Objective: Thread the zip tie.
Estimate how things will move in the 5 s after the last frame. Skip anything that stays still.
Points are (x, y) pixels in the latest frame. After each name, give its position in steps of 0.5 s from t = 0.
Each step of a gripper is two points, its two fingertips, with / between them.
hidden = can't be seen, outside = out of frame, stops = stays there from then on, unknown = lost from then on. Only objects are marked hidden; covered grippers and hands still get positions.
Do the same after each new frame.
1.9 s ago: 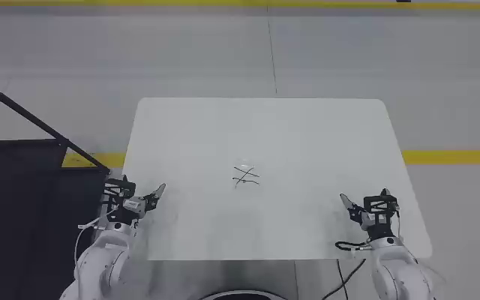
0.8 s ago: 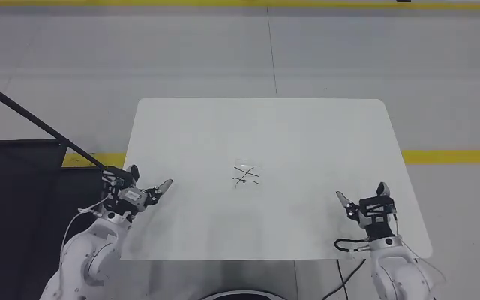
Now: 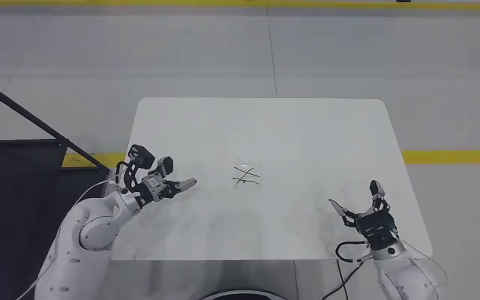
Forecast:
robot's left gripper: (170, 160)/(197, 183) (201, 161)/(221, 179) (211, 163)/(230, 171) (214, 169)/(235, 169) (221, 170)/(237, 167) (226, 167)/(237, 165) (229, 166)/(240, 164) (231, 167)/(241, 165) (233, 167)/(239, 165) (235, 166)/(236, 166) (233, 164)/(233, 164)

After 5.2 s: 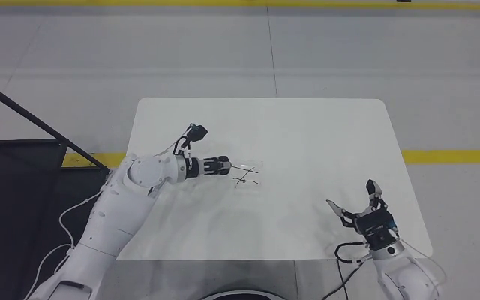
black zip tie: (243, 169) (231, 175) (217, 182) (228, 190) (240, 197) (242, 198) (243, 199) (244, 200) (245, 200) (245, 201) (250, 197)
robot's left gripper: (231, 164)/(232, 164) (217, 170)/(217, 170) (201, 177)/(202, 177) (217, 187)/(217, 187) (230, 193)/(230, 193) (231, 193)/(231, 193) (232, 193)/(232, 194) (233, 194)/(233, 195) (234, 195)/(234, 195) (234, 195)/(234, 196) (222, 177)/(234, 196)
robot's right gripper: (324, 203)/(372, 180) (295, 223)/(326, 186) (292, 227)/(313, 190) (271, 226)/(280, 195) (267, 220)/(265, 194) (254, 213)/(254, 202) (249, 211)/(249, 204) (248, 209)/(248, 204) (248, 207)/(249, 202) (249, 203)/(249, 203) (251, 200)/(251, 200)

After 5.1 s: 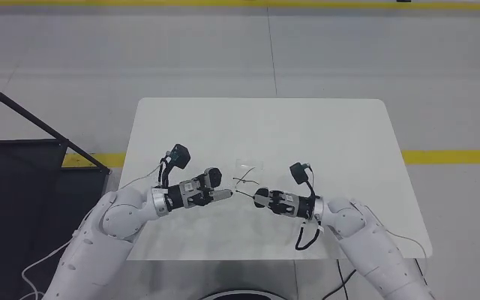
black zip tie: (251, 196) (254, 189) (255, 175) (256, 173) (256, 175) (256, 175) (255, 175) (255, 176) (255, 176) (253, 175) (243, 169)
robot's left gripper: (218, 173)/(231, 196) (216, 171)/(224, 195) (229, 166)/(246, 185) (238, 166)/(252, 178) (250, 167)/(252, 169) (252, 168)/(255, 169) (252, 167)/(256, 170) (254, 168)/(254, 168) (254, 168)/(257, 169) (256, 169)/(256, 169) (242, 159)/(242, 159)
robot's right gripper: (253, 197)/(253, 197) (257, 190)/(257, 190) (258, 178)/(258, 178) (258, 175)/(258, 175) (258, 176)/(258, 176) (257, 176)/(257, 176) (257, 177)/(257, 177) (257, 177)/(257, 177) (256, 177)/(256, 177) (256, 177)/(256, 177) (264, 186)/(264, 175)

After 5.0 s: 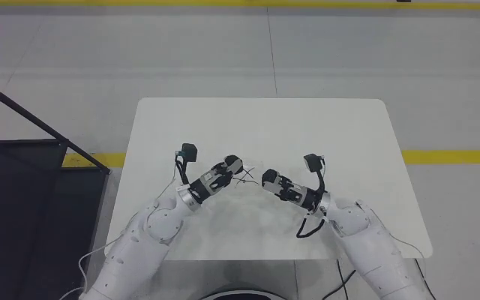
black zip tie: (243, 169) (214, 168) (209, 164) (201, 161) (194, 159) (188, 156) (186, 155) (186, 155) (186, 155) (187, 156) (194, 159)
robot's left gripper: (242, 159)/(242, 159) (212, 158)/(212, 158) (210, 152)/(211, 153) (197, 151)/(198, 151) (197, 151)/(197, 151) (183, 146)/(183, 146) (183, 146)/(184, 146) (183, 146)/(184, 146) (183, 146)/(184, 146) (183, 146)/(184, 146) (192, 150)/(192, 150)
robot's right gripper: (264, 186)/(264, 175) (255, 196)/(268, 173) (232, 206)/(258, 174) (216, 202)/(247, 168) (217, 201)/(249, 167) (218, 190)/(246, 165) (226, 183)/(242, 169) (229, 180)/(240, 171) (233, 176)/(236, 173) (234, 173)/(235, 172) (233, 161)/(233, 161)

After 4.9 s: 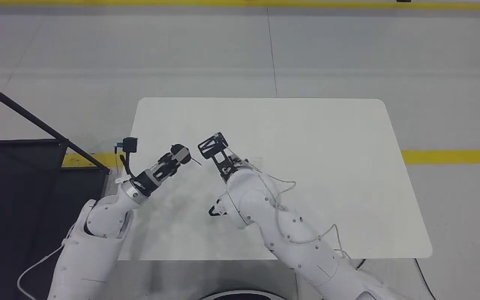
black zip tie: (191, 157) (208, 169) (212, 172) (227, 182) (233, 189) (238, 186) (243, 188) stops
black zip tie: hidden (244, 175) (245, 173) (241, 167) (243, 172) (242, 177) (243, 184) stops
robot's left gripper: (188, 148)/(188, 148) (210, 161)/(210, 161) (214, 163)/(214, 163) (230, 173)/(230, 174) (238, 182)/(238, 183) (242, 179)/(242, 179) (249, 181)/(249, 181) stops
robot's right gripper: (231, 163)/(232, 163) (244, 160)/(245, 159) (247, 164)/(248, 163) (244, 157)/(244, 157) (244, 163)/(244, 162) (239, 167)/(239, 166) (240, 177)/(241, 177) (241, 178)/(241, 178) (241, 176)/(241, 175) stops

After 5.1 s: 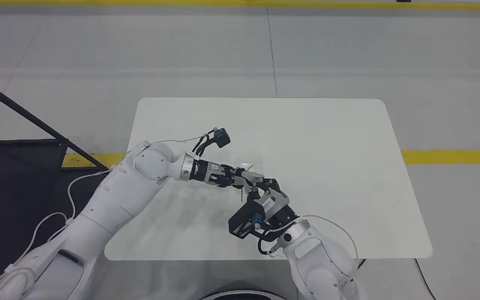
black zip tie: (244, 182) (245, 182) (245, 182) (245, 181) (246, 181) (243, 183) (242, 187) (241, 191) (239, 196) stops
robot's right gripper: (241, 173)/(242, 173) (242, 172)/(243, 172) (242, 172)/(242, 172) (243, 171)/(243, 171) (243, 172)/(244, 171) (241, 173)/(241, 173) (238, 179)/(238, 179) (237, 184)/(237, 183) (235, 188)/(235, 188) (235, 191)/(236, 191) (237, 193)/(237, 193)

